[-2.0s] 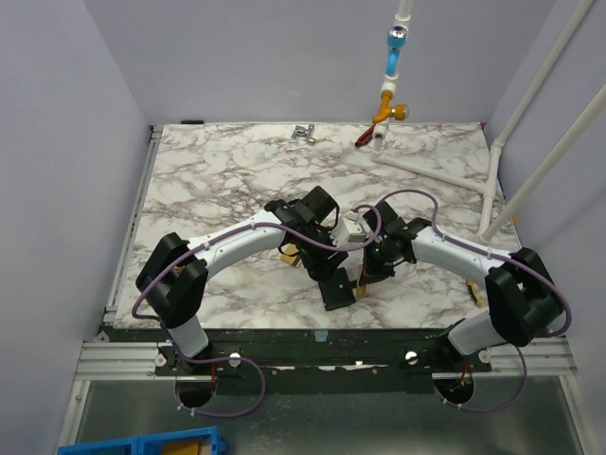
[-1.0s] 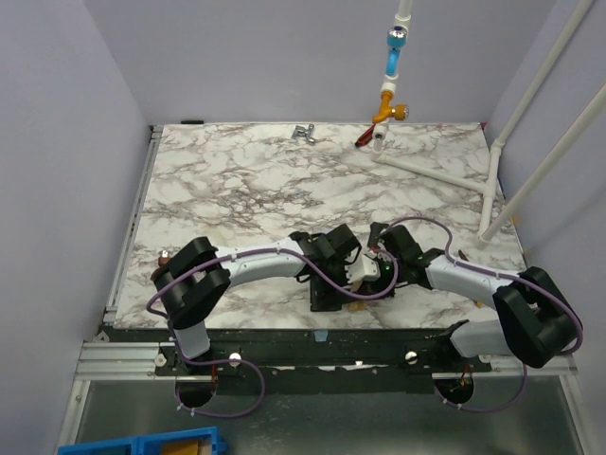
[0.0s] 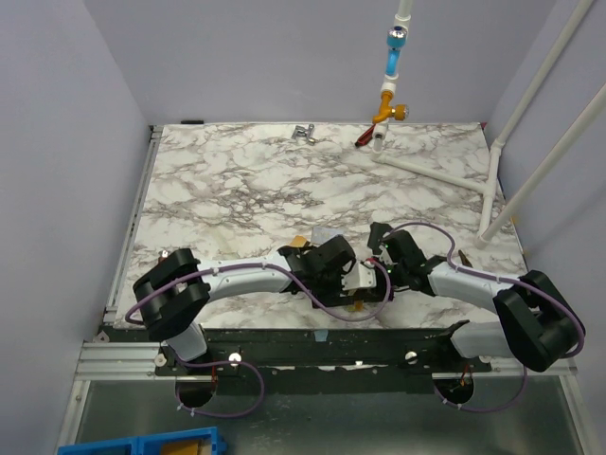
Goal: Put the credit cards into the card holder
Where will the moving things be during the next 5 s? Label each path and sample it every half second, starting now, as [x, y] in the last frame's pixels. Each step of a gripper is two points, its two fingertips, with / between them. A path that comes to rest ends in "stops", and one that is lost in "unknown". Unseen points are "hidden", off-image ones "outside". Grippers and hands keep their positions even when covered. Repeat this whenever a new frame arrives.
black card holder with blue sleeves: [328, 290] [326, 282] [327, 278] [333, 273] [338, 270] [325, 279] stops
gold credit card: [356, 296] [356, 296] [356, 296] [356, 296] [356, 296] [357, 296] [358, 294] [355, 280] [349, 273] [342, 269] [335, 269]
robot's left gripper: [325, 266]/[328, 297] [317, 257]/[328, 284] [310, 256]/[323, 277] [297, 254]/[313, 273] [309, 244]/[326, 259] [315, 254]/[329, 264] [304, 259]/[315, 266] [308, 265]/[315, 270] stops
robot's right gripper: [355, 299]/[355, 299] [355, 299]/[355, 299] [355, 299]/[355, 299] [354, 299]/[354, 299] [355, 299]/[355, 299] [355, 299]/[355, 299] [359, 297]/[359, 297] [352, 276]/[352, 276] [344, 272]/[344, 272] [339, 272]/[339, 272] [331, 272]/[331, 272]

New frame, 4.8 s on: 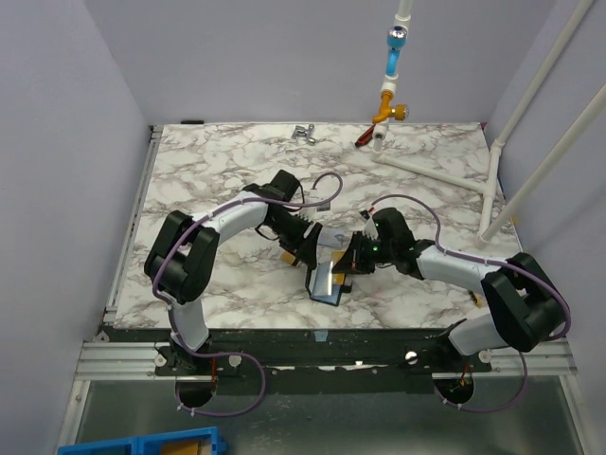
black card holder with blue sleeves: [325, 282] [322, 282] [320, 282] [315, 284] [312, 284] stops
gold credit card: [338, 268] [330, 271] [322, 274] [311, 273] [304, 274] [304, 277] [313, 284] [334, 301] [340, 306] [340, 308] [335, 304]
robot's left gripper: [307, 261]/[316, 267] [303, 269]/[312, 275] [300, 272]/[309, 276] [297, 273]/[306, 277] [295, 272]/[303, 276] [294, 275]/[301, 278] [293, 277]/[295, 278] stops
robot's right gripper: [333, 271]/[333, 271] [323, 274]/[323, 274] [315, 277]/[315, 277] [302, 277]/[302, 277] [300, 277]/[300, 277] [300, 279]/[300, 279] [304, 283]/[304, 283] [331, 304]/[331, 304] [337, 310]/[337, 310] stops

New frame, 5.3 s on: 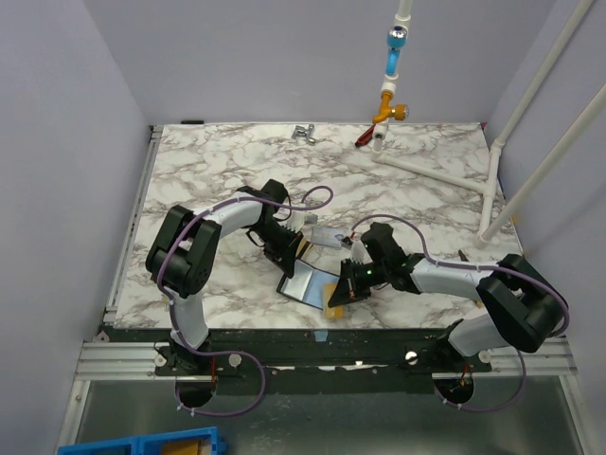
gold credit card: [332, 301] [332, 302] [337, 307] [338, 310] [337, 310] [336, 311] [337, 311] [335, 308] [324, 294] [317, 289] [313, 287]
robot's right gripper: [329, 305]/[329, 305] [329, 306]/[329, 306] [336, 313]/[336, 313] [335, 314]/[335, 314] [332, 313]/[332, 313] [335, 316]/[335, 316] [335, 316]/[335, 316] [331, 312]/[331, 312] [319, 295]/[319, 295] [313, 293]/[313, 293] [308, 289]/[308, 289]

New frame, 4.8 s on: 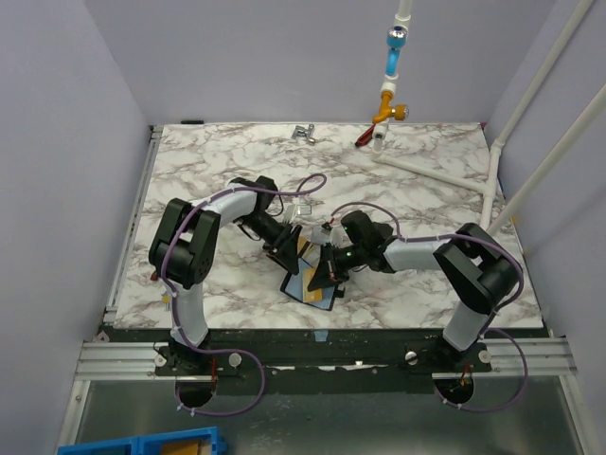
black card holder with blue sleeves: [310, 285] [307, 285] [307, 290] [308, 290] [309, 294] [314, 292] [320, 287] [321, 287] [319, 291] [324, 293] [326, 294]
gold credit card: [312, 285] [315, 289] [316, 285] [316, 281] [316, 286] [320, 283] [325, 277] [325, 276] [326, 278] [333, 284] [335, 287]
robot's left gripper: [293, 271]/[299, 272] [289, 268]/[291, 268] [289, 274]/[290, 274] [279, 254]/[295, 267] [239, 186]/[263, 207] [259, 234]/[260, 234] [272, 243]/[278, 279] [299, 271]/[291, 302] [298, 281]/[291, 302] [301, 288]/[298, 299] [300, 292]/[300, 299]
robot's right gripper: [309, 289]/[309, 289] [310, 291]/[310, 291] [313, 288]/[313, 288] [313, 283]/[313, 283] [313, 289]/[313, 289] [318, 286]/[318, 286] [325, 278]/[325, 278] [323, 284]/[323, 284] [321, 286]/[321, 286] [324, 289]/[324, 289] [329, 291]/[332, 291]

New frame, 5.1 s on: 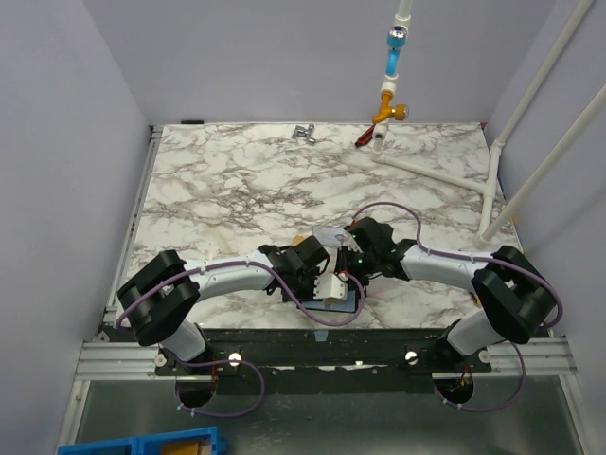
gold credit card: [335, 287] [337, 289] [338, 287] [337, 284] [337, 289] [337, 294] [335, 294] [333, 295] [330, 295] [327, 296] [326, 296]
robot's left gripper: [300, 292]/[300, 299] [300, 293]/[300, 299] [304, 298]/[303, 301] [303, 305]/[303, 306] stops
robot's right gripper: [328, 289]/[333, 290] [335, 291]/[335, 291] [339, 287]/[339, 287] [339, 286]/[339, 286] [337, 288]/[337, 288] [337, 295]/[337, 295] [335, 294]/[337, 295] [338, 288]/[347, 291] [334, 289]/[342, 290] stops

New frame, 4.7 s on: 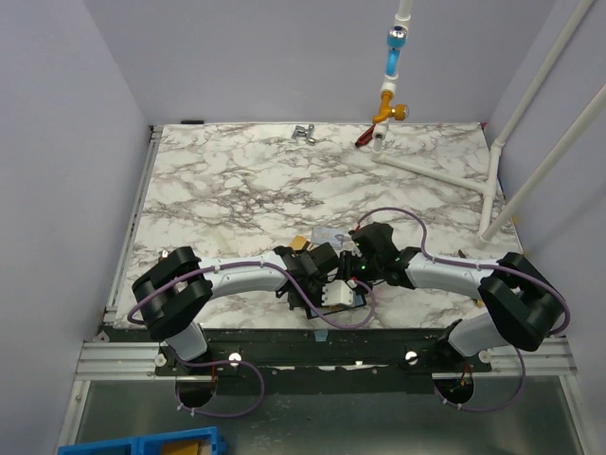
robot's left gripper: [302, 303]/[302, 304] [302, 303]/[302, 304] [302, 303]/[302, 304] [303, 301]/[303, 302] [303, 300]/[303, 300] [303, 300]/[303, 300] [302, 298]/[302, 298] [296, 290]/[296, 293] [301, 230]/[305, 246] [308, 222]/[314, 235] [309, 222]/[313, 236]
robot's right gripper: [331, 291]/[340, 292] [337, 288]/[338, 289] [337, 285]/[337, 285] [331, 285]/[331, 285] [332, 286]/[332, 286] [330, 290]/[330, 290] [330, 296]/[330, 296] [337, 281]/[339, 281] [332, 225]/[340, 227] [331, 223]/[340, 224] [332, 233]/[339, 234]

